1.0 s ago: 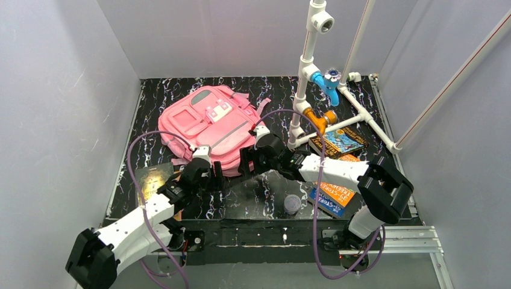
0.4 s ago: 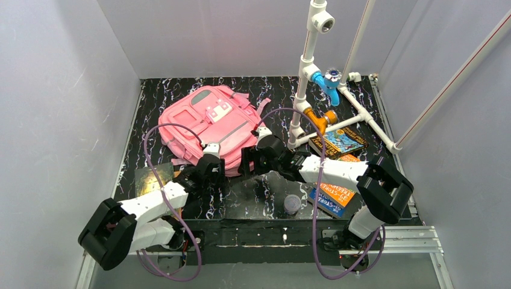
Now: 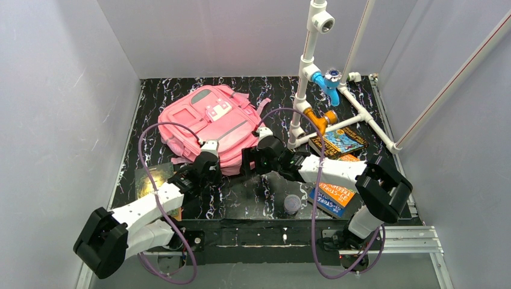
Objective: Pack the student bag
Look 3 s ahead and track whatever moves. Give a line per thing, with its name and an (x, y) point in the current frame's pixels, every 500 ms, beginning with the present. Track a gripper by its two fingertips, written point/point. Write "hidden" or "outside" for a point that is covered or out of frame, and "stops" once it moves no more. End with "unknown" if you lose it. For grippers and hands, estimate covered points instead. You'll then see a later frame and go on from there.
robot's left gripper: (218, 173)/(221, 173) (216, 178)/(219, 178) (190, 169)/(193, 167) (185, 159)/(187, 158) (176, 155)/(196, 144) (199, 156)/(222, 155) (210, 152)/(232, 160)
robot's right gripper: (241, 169)/(259, 164) (248, 164)/(251, 164) (254, 159)/(254, 159) (252, 164)/(256, 163) (256, 172)/(276, 162) (291, 169)/(312, 170) (314, 156)/(327, 169)

